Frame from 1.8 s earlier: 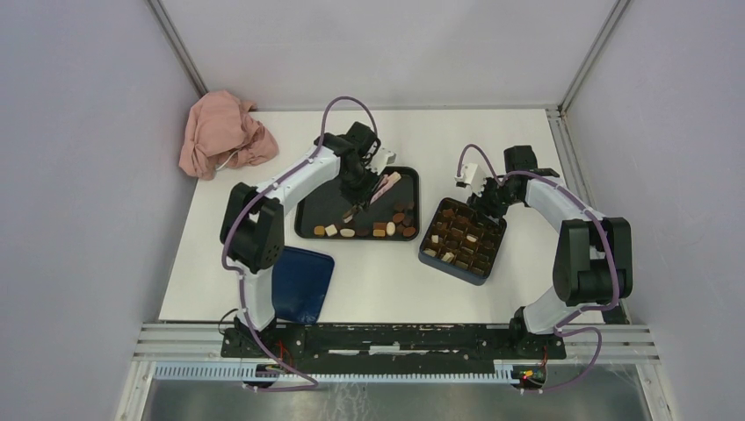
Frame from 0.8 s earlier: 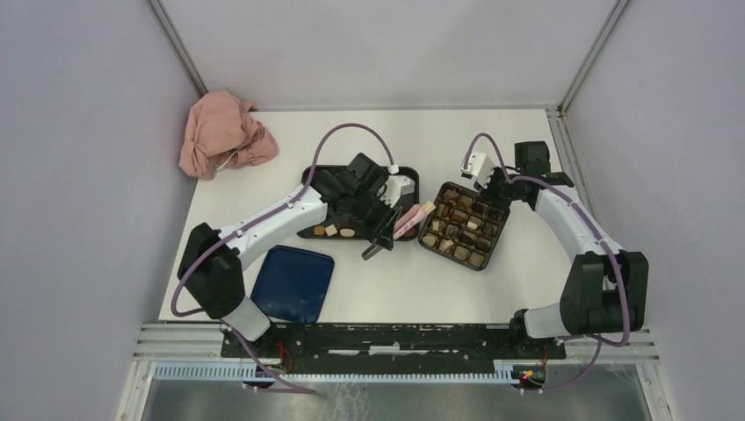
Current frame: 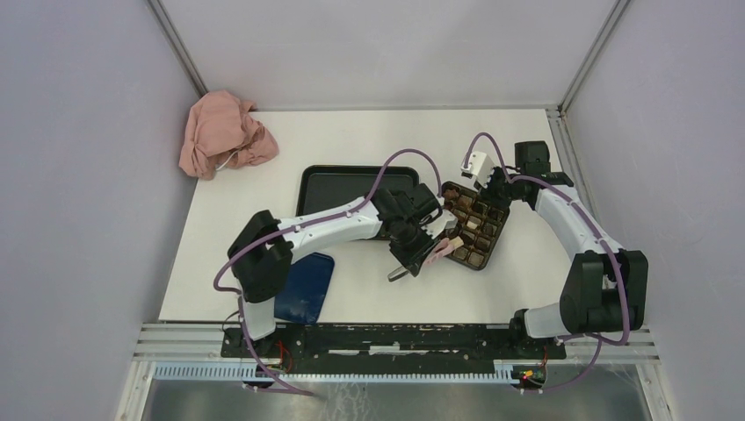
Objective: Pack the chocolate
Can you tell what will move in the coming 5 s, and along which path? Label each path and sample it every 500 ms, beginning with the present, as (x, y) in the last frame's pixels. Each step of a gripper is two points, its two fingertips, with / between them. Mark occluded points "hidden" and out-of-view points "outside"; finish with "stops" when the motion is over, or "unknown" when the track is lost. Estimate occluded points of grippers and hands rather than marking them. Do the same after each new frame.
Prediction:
pink-tipped tongs: (425, 259) (426, 262) (427, 264) (427, 264) (427, 264) (424, 251) (390, 232) (378, 228) (382, 222) stops
robot's left gripper: (412, 269)/(416, 274) (412, 274)/(417, 279) (414, 272)/(418, 277) (414, 272)/(418, 277) (414, 270)/(419, 277) (417, 263)/(422, 269) (374, 230)/(380, 233) (366, 235)/(373, 240) (372, 223)/(380, 227) (373, 227)/(381, 231) (372, 230)/(380, 235)

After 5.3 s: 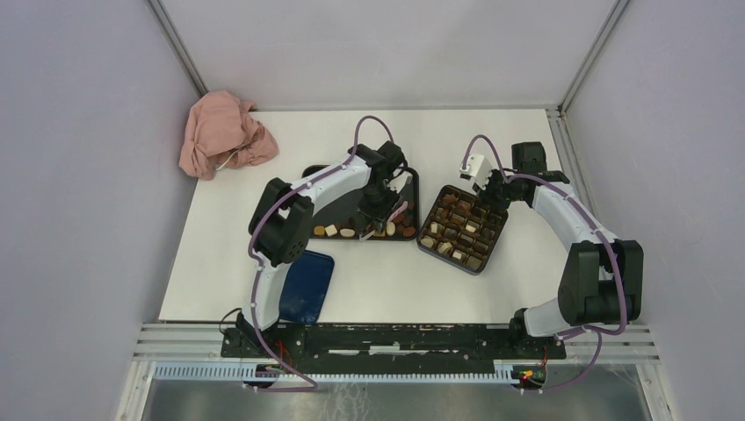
pink-tipped tongs: (384, 221) (384, 220) (383, 220) (387, 220) (395, 219) (407, 225) (437, 258) (445, 264) (449, 269) (448, 271) (436, 261)
brown chocolate piece: (404, 202) (404, 202) (403, 202) (406, 201) (414, 197) (428, 201) (465, 239) (473, 246) (476, 250) stops
robot's left gripper: (373, 228)/(381, 232) (371, 226)/(380, 231) (370, 229)/(380, 234) (372, 228)/(378, 231) (373, 218)/(379, 221) (401, 237)/(406, 241) (425, 270)/(430, 275) (435, 275)/(439, 280) stops

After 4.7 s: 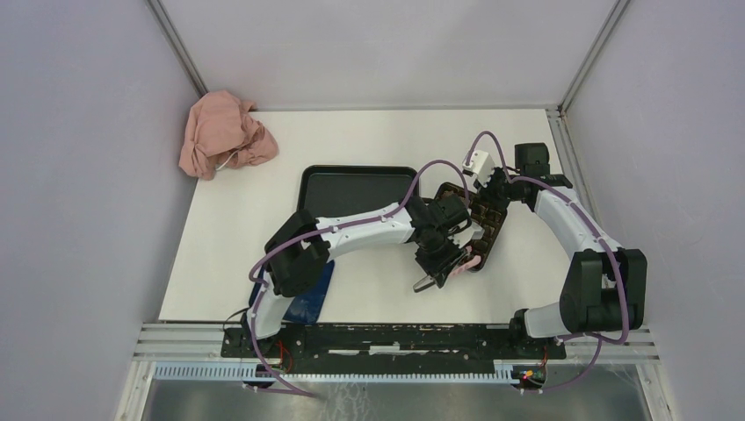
pink-tipped tongs: (448, 271) (430, 256) (409, 242) (394, 252) (392, 267) stops
blue box lid: (293, 284) (293, 284) (293, 284) (293, 284) (293, 284) (293, 284) (293, 284) (293, 284) (290, 286) (303, 274) (324, 264)
robot's left gripper: (435, 279)/(441, 286) (435, 275)/(441, 280) (399, 253)/(404, 257) (384, 259)/(390, 263) (382, 280)/(387, 284) (374, 273)/(387, 284) (347, 236)/(373, 247) (325, 263)/(338, 265) (331, 272)/(331, 272) (337, 246)/(337, 246) (351, 242)/(351, 242)
robot's right gripper: (480, 196)/(480, 196) (480, 196)/(480, 196) (482, 192)/(482, 192) (484, 199)/(484, 199) (489, 206)/(496, 197) (498, 189)/(515, 171) (474, 199)/(490, 169) (461, 217)/(469, 188) (461, 217)/(469, 189) (451, 235)/(451, 201) (409, 233)/(398, 197)

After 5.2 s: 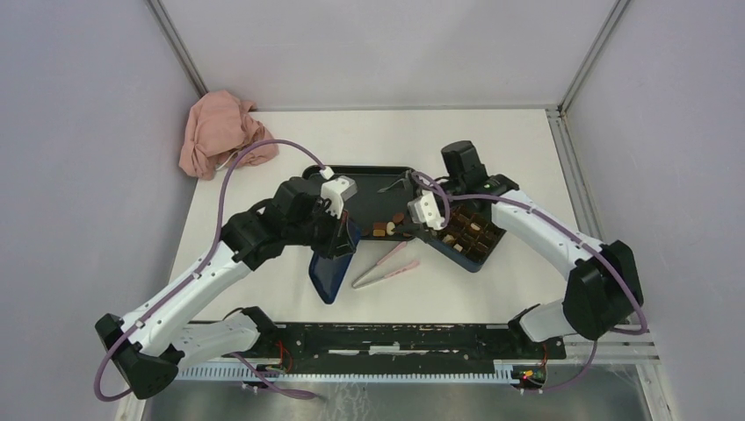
blue chocolate box with compartments: (467, 227) (467, 227) (467, 227) (467, 227) (467, 227) (467, 227) (468, 228) (468, 232) (460, 242) (454, 249) (454, 250)
blue box lid: (333, 261) (349, 263) (355, 261) (403, 222) (459, 179) (516, 178) (546, 189) (535, 199) (513, 196) (496, 191) (494, 179)
white chocolate piece: (459, 248) (459, 248) (459, 248) (459, 248) (459, 248) (459, 248) (460, 249) (463, 254) (462, 265) (461, 273) (460, 274)
brown chocolate piece: (471, 255) (471, 255) (471, 255) (471, 255) (471, 255) (471, 255) (474, 256) (478, 259) (478, 266) (478, 272) (477, 273)
robot's left gripper: (355, 248)/(355, 248) (367, 260)/(367, 260) (369, 256)/(371, 262) (305, 192)/(330, 221) (362, 210)/(378, 216) (411, 196)/(419, 198) (426, 208)/(432, 209) (429, 220)/(435, 222) (426, 224)/(433, 226) (405, 221)/(413, 223) (406, 214)/(414, 219)
robot's right gripper: (391, 228)/(378, 194) (366, 246)/(350, 225) (366, 246)/(365, 244) (410, 207)/(409, 204) (470, 186)/(471, 184) (534, 173)/(537, 173) (548, 199)/(550, 199) (542, 207)/(545, 207) (530, 207)/(533, 207) (502, 195)/(504, 194) (506, 178)/(509, 176)

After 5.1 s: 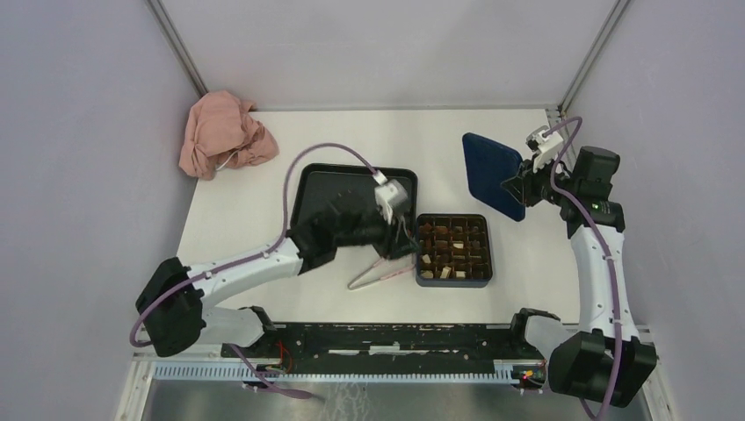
blue chocolate box with compartments: (454, 250) (454, 247) (453, 223) (452, 204) stops
blue box lid: (494, 177) (485, 178) (496, 172) (497, 168) (455, 173) (441, 184) (449, 193) (454, 198) stops
white chocolate piece: (460, 274) (460, 274) hidden hidden (456, 223) hidden hidden hidden hidden hidden hidden
brown chocolate piece: (477, 273) (477, 270) (476, 244) (475, 223) (473, 224) (473, 224) hidden hidden hidden hidden hidden
robot's left gripper: (414, 241)/(421, 249) (438, 306)/(440, 313) (453, 272)/(457, 278) (434, 238)/(442, 248) (370, 197)/(397, 207) (375, 205)/(397, 211) (387, 207)/(404, 210) (402, 209)/(416, 211) (412, 208)/(426, 210) (417, 207)/(431, 208) (419, 205)/(433, 206)
robot's right gripper: (503, 182)/(505, 180) (496, 184)/(498, 183) (506, 183)/(508, 181) (514, 175)/(516, 173) (470, 175)/(471, 174) (453, 185)/(454, 185) (462, 194)/(463, 195) (469, 195)/(470, 196) (474, 192)/(476, 195) (491, 187)/(494, 190) (498, 183)/(504, 177)

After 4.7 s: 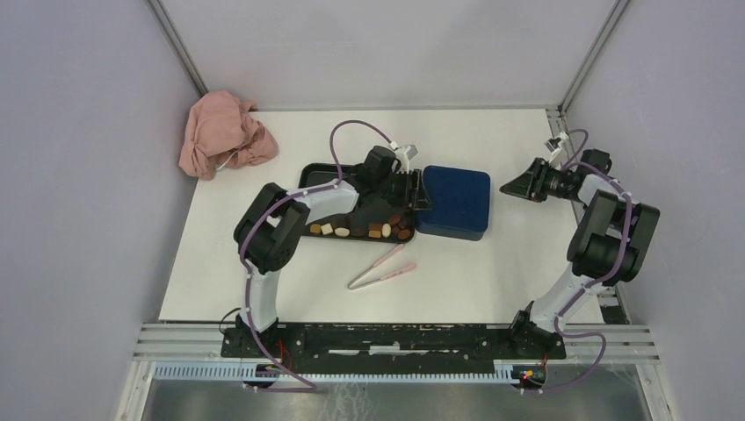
blue chocolate box with compartments: (451, 205) (451, 205) (451, 205) (453, 199) (455, 195) (457, 194) (458, 193) (459, 192) (460, 192) (461, 192) (477, 193)
blue box lid: (453, 200) (453, 200) (454, 200) (454, 194) (456, 191) (457, 190) (458, 189) (459, 188) (460, 187) (461, 187) (477, 189)
robot's left gripper: (419, 206)/(432, 207) (419, 206)/(432, 207) (418, 207)/(434, 208) (417, 208)/(435, 209) (419, 206)/(436, 207) (421, 204)/(438, 205) (422, 203)/(439, 203) (423, 203)/(440, 203) (425, 203)/(439, 202) (427, 203)/(438, 201) (452, 223)/(464, 222)
robot's right gripper: (501, 188)/(505, 190) (457, 209)/(457, 208) (443, 246)/(443, 246) (447, 224)/(447, 224) (458, 223)/(458, 222) (468, 212)/(468, 211) (477, 160)/(477, 160) (469, 162)/(469, 162) (435, 155)/(435, 155) (437, 160)/(437, 160) (503, 150)/(506, 147)

